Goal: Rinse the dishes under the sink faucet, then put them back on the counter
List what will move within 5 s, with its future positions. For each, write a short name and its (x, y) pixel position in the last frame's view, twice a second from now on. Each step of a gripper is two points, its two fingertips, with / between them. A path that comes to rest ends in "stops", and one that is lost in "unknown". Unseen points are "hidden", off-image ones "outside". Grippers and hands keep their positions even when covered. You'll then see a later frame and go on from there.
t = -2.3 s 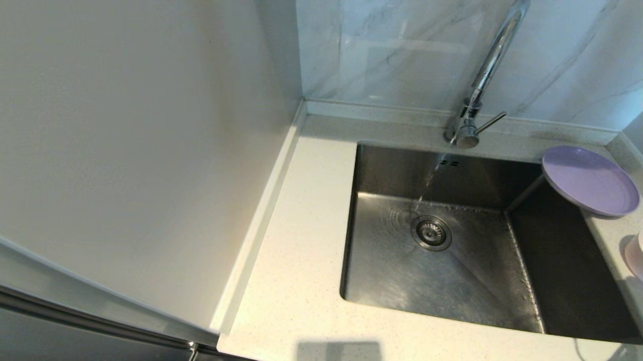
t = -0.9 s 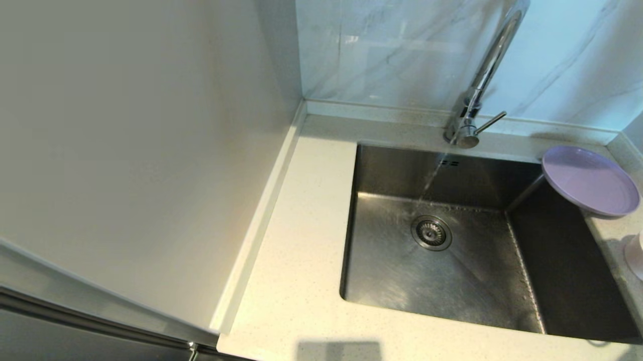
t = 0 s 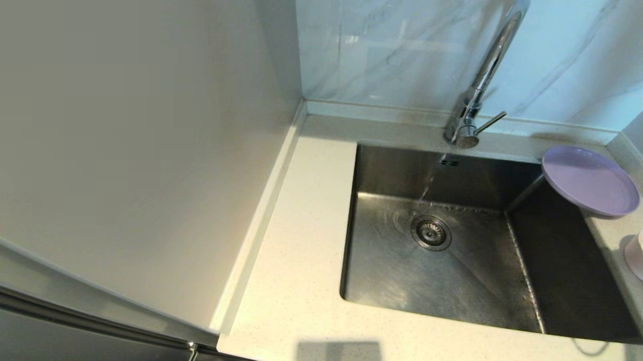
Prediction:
pink bowl: (640, 257) (640, 257) (640, 257) (640, 257) (640, 257) (640, 257) (641, 256) (640, 249) (635, 222) (572, 206) (514, 193)
robot gripper: outside outside outside outside (637, 262)/(641, 240) (628, 261)/(638, 245) (629, 261)/(637, 249) (628, 258)/(634, 250) (615, 244)/(622, 235) (557, 239)/(564, 230) (502, 232)/(509, 223)

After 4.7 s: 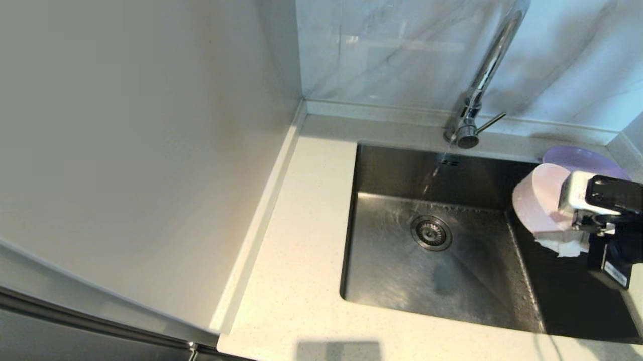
pink bowl: (549, 201) (497, 188) (454, 170) (443, 150) (460, 139) (483, 149) (502, 166) (500, 169) (485, 141) (483, 136) (487, 144)
robot gripper: (535, 238)/(542, 229) (486, 228)/(493, 219) (445, 205)/(450, 196) (428, 181)/(433, 173) (444, 167)/(449, 159) (465, 178)/(470, 170) (480, 184)/(484, 177) (478, 161)/(481, 159) (476, 110)/(479, 114) (481, 94)/(483, 101) (485, 104)/(487, 111)

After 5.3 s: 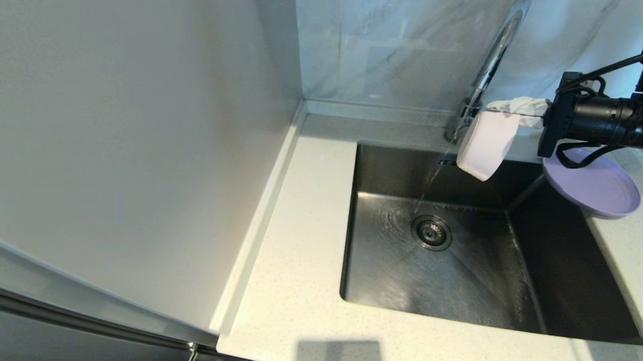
pink bowl: (487, 144) (547, 141) (606, 146) (623, 173) (640, 201) (641, 220) (642, 238) (642, 247) stops
robot gripper: (485, 106)/(487, 112) (544, 104)/(546, 110) (589, 118)/(592, 123) outside outside (638, 245)/(642, 237) (639, 253)/(642, 244) (637, 259)/(642, 249) (635, 256)/(642, 239) outside (634, 195)/(630, 180)

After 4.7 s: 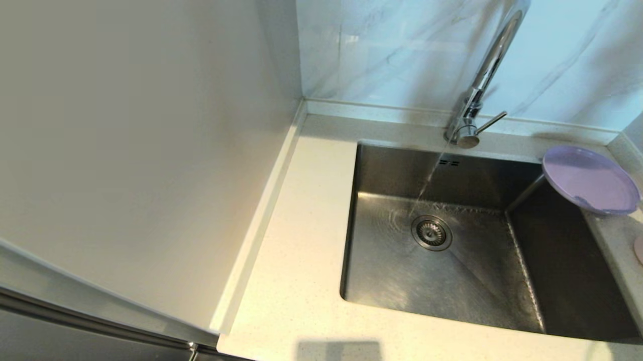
robot gripper: outside (633, 195)/(630, 181) (620, 204)/(625, 183) (587, 190)/(599, 169) (566, 179)/(582, 158) (552, 179)/(574, 153) (544, 185)/(573, 153) (544, 189)/(575, 157) (544, 192)/(574, 162) (547, 189)/(568, 167) (552, 185)/(562, 173)

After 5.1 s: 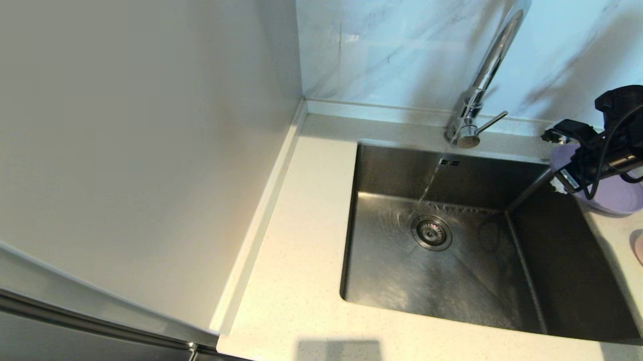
purple plate: (598, 179) (603, 169) (610, 157) (599, 189) (575, 192) (548, 172) (526, 162) (507, 157) (491, 150) (482, 147) (467, 146)
robot gripper: (553, 185)/(562, 173) (563, 178)/(569, 170) (581, 172)/(586, 164) (616, 224)/(620, 217) (594, 226)/(597, 219) (539, 193)/(543, 185) (508, 179)/(510, 171) (487, 173)/(489, 166) (470, 168)/(472, 161) (456, 164)/(458, 157) (441, 162)/(444, 155)

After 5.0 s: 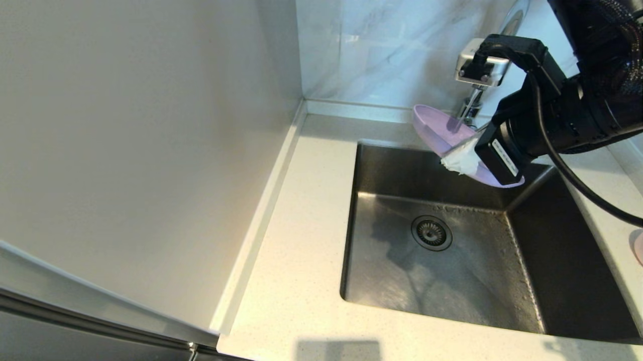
purple plate: (467, 146) (521, 181) (543, 203) (520, 206) (480, 199) (465, 185) (462, 172) (471, 168) (480, 181) (527, 182) (593, 160)
robot gripper: (441, 162)/(444, 155) (498, 177)/(501, 169) (525, 176)/(529, 170) (509, 153)/(516, 151) (468, 153)/(475, 151) (453, 147)/(459, 144) (451, 137)/(457, 134) (461, 135)/(467, 132) (469, 145)/(475, 142) (515, 145)/(521, 141) (575, 139)/(580, 133)

